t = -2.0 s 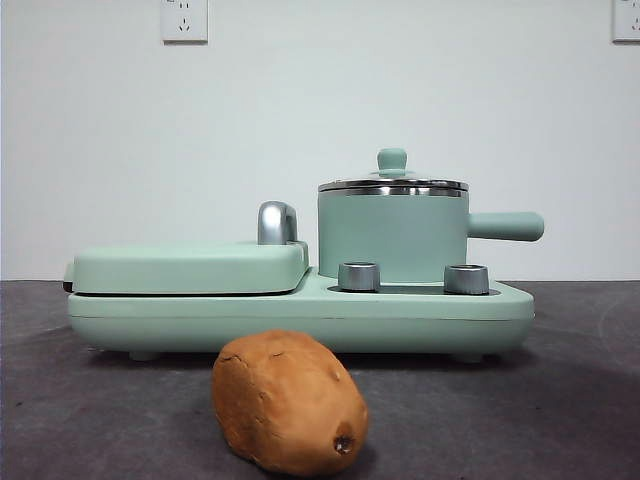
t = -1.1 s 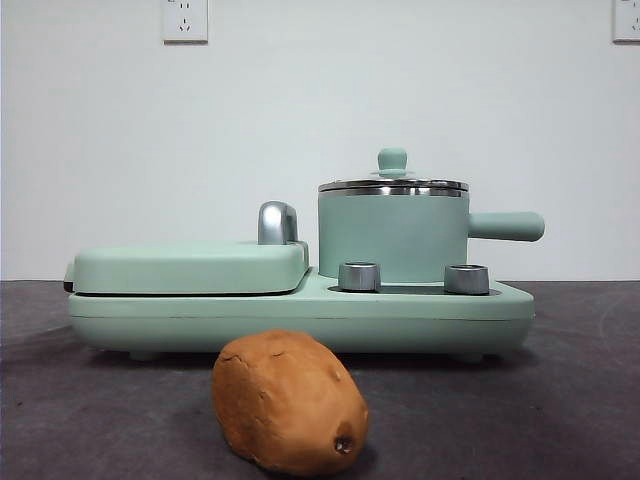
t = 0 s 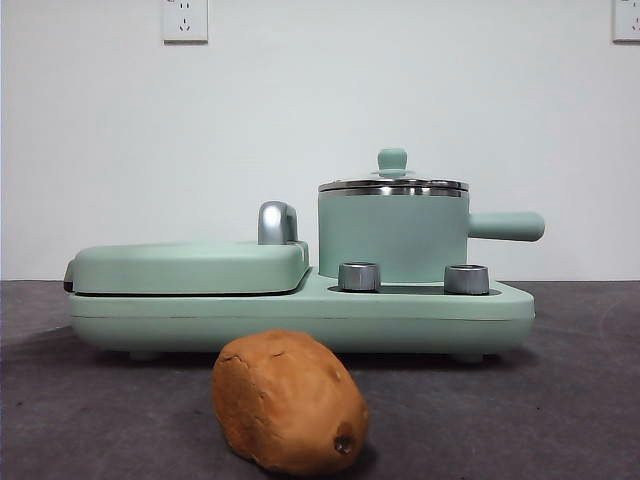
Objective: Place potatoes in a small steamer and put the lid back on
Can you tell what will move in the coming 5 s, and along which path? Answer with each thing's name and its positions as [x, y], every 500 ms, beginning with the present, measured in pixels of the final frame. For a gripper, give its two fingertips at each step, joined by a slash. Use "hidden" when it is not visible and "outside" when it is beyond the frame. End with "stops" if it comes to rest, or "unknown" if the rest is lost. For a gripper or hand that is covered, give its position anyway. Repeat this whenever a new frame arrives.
glass lid with green knob: [393, 177] [393, 177] [393, 177] [393, 177] [393, 177] [393, 177] [393, 177] [393, 176] [393, 170] [331, 134] [179, 129]
left gripper: outside [81, 11]/[115, 0] [78, 20]/[114, 0] [87, 27]/[126, 0] [161, 52]/[207, 0] [282, 95]/[336, 54] [355, 144]/[414, 124] [374, 163]/[423, 154] [379, 154]/[407, 151] [321, 114]/[345, 110] [172, 110]/[196, 109]

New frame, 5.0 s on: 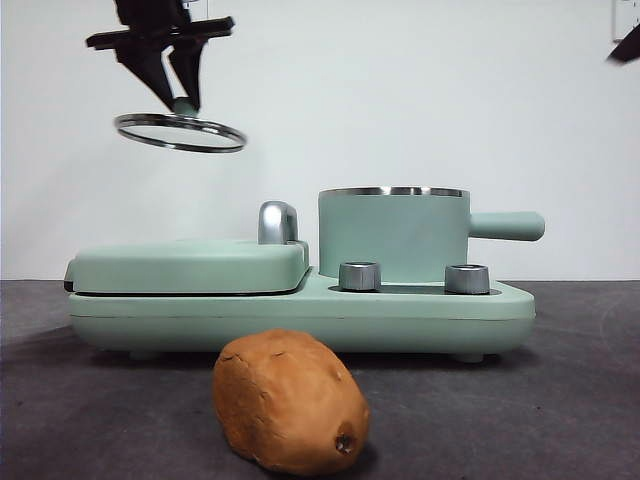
brown potato: [289, 402] [289, 402] [288, 402] [284, 404] [282, 346] [294, 171] [344, 70] [387, 160] hidden hidden hidden
glass lid with green knob: [181, 129] [149, 131] [153, 131] [160, 131] [164, 130] [166, 130] [172, 131] [189, 130] [200, 130] [205, 132] [210, 133]
left gripper: [174, 110]/[198, 109] [140, 112]/[166, 112] [144, 112]/[171, 112] [151, 110]/[177, 110] [155, 111]/[181, 110] [157, 111]/[183, 110] [163, 112]/[190, 111] [179, 110]/[206, 109] [190, 109]/[217, 109] [194, 111]/[222, 111] [199, 112]/[227, 112]
right gripper: [550, 0]/[609, 60] [297, 178]/[421, 244] [209, 331]/[362, 342] [216, 385]/[334, 363] [225, 347]/[317, 311] [249, 169]/[325, 149] [314, 60]/[373, 58] [364, 165]/[408, 158] [366, 198]/[413, 197] [375, 128]/[433, 137] outside

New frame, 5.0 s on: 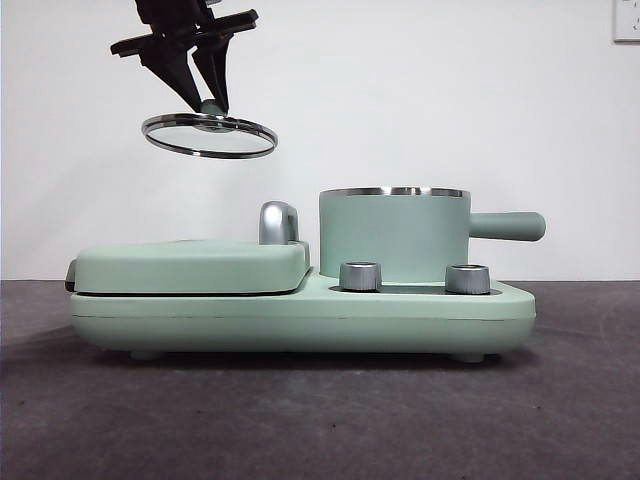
glass lid with green knob: [210, 133] [254, 128] [368, 109] [392, 137] [393, 170] [395, 173] [394, 177] stops
left gripper: [199, 112]/[227, 112] [242, 105]/[270, 104] [349, 86]/[381, 82] [377, 118]/[406, 113] [380, 156]/[409, 152] [382, 160]/[411, 156] [380, 164]/[409, 160] [372, 165]/[410, 160] [349, 168]/[422, 162] outside outside

